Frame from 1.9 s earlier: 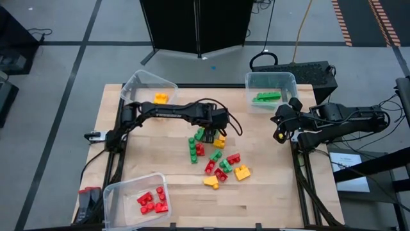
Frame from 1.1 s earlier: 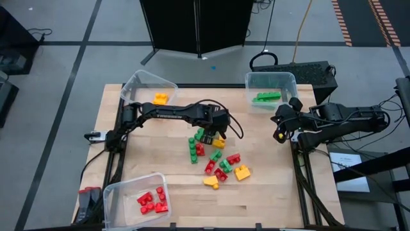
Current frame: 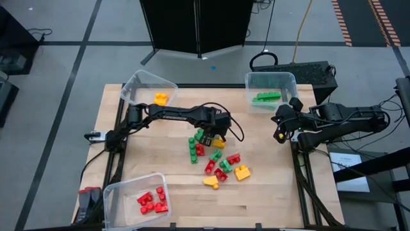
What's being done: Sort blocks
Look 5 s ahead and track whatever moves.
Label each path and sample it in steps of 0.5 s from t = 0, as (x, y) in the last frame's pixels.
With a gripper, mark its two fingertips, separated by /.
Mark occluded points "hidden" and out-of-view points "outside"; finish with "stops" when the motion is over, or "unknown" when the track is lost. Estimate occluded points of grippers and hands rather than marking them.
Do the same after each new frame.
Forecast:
robot's left gripper: (214, 128)/(213, 131) (214, 131)/(214, 131) (212, 133)/(212, 133) (213, 134)/(213, 134) (216, 136)/(215, 141) (214, 137)/(214, 137) (219, 132)/(219, 132) (214, 125)/(214, 125) (213, 132)/(213, 132) stops

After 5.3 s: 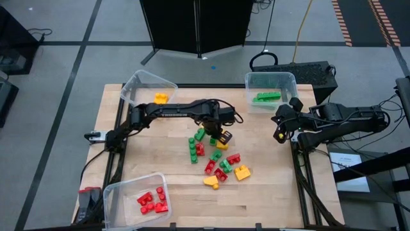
robot's left gripper: (216, 136)/(216, 136) (240, 136)/(240, 136) (240, 122)/(240, 122) (214, 148)/(214, 148) (194, 179)/(194, 179) (221, 148)/(221, 148) (207, 128)/(207, 128) (211, 128)/(211, 128) (213, 127)/(213, 127) (216, 125)/(216, 125) (216, 125)/(216, 127)
robot's right gripper: (272, 119)/(272, 118) (272, 119)/(272, 119) (272, 119)/(272, 118) (270, 118)/(270, 118) (269, 118)/(269, 118) (268, 118)/(268, 118) (267, 118)/(267, 118) (265, 117)/(265, 116) stops

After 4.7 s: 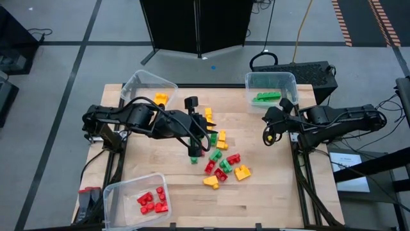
robot's left gripper: (216, 125)/(216, 125) (215, 124)/(216, 129) (206, 119)/(206, 127) (219, 116)/(221, 124) (221, 118)/(222, 127) (217, 126)/(218, 134) (214, 127)/(216, 135) (193, 132)/(198, 137) (191, 128)/(196, 131) (196, 131)/(200, 134) (198, 135)/(203, 138)
robot's right gripper: (263, 119)/(263, 118) (263, 119)/(263, 118) (263, 120)/(263, 120) (253, 120)/(253, 120) (249, 122)/(249, 122) (251, 125)/(251, 125) (256, 129)/(257, 129) (261, 130)/(261, 130) stops

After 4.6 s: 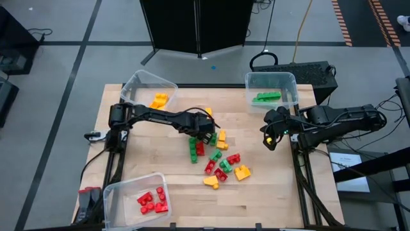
small green block: hidden hidden hidden hidden hidden (251, 80) (257, 81) (258, 84) (266, 94) (272, 96) (273, 96)
robot's left gripper: (196, 130)/(201, 133) (198, 135)/(202, 138) (205, 136)/(205, 136) (209, 129)/(209, 129) (228, 106)/(228, 106) (249, 80)/(249, 80) (255, 81)/(255, 81) (257, 84)/(257, 84) (255, 79)/(257, 83) (251, 116)/(249, 120) (218, 133)/(219, 140)
robot's right gripper: (261, 130)/(261, 130) (261, 130)/(261, 130) (261, 130)/(261, 130) (262, 127)/(262, 127) (266, 122)/(266, 122) stops

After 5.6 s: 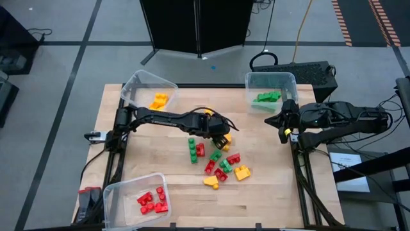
dark green block: hidden hidden hidden hidden hidden (254, 81) (257, 88) (261, 96) stops
robot's left gripper: (215, 130)/(220, 135) (216, 133)/(220, 138) (214, 137)/(217, 139) (218, 138)/(218, 138) (231, 116)/(231, 116) (251, 82)/(252, 82) (256, 80)/(256, 80) (256, 80)/(259, 84) (252, 93)/(254, 100) (203, 138)/(199, 146) (193, 138)/(191, 146)

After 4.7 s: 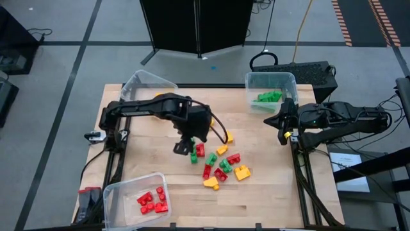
long green block: (193, 150) (193, 150) (193, 150) (193, 150) (193, 150) (192, 151) (197, 149) (212, 127) (235, 93) (253, 79) (259, 83)
robot's left gripper: (197, 137)/(194, 146) (190, 134)/(191, 143) (183, 135)/(190, 139) (184, 133)/(192, 135) (185, 142)/(193, 143) (189, 146)/(192, 147) (195, 146)/(196, 146) (217, 122)/(217, 122) (240, 81)/(240, 81) (254, 74)/(254, 75) (259, 77)/(260, 77)

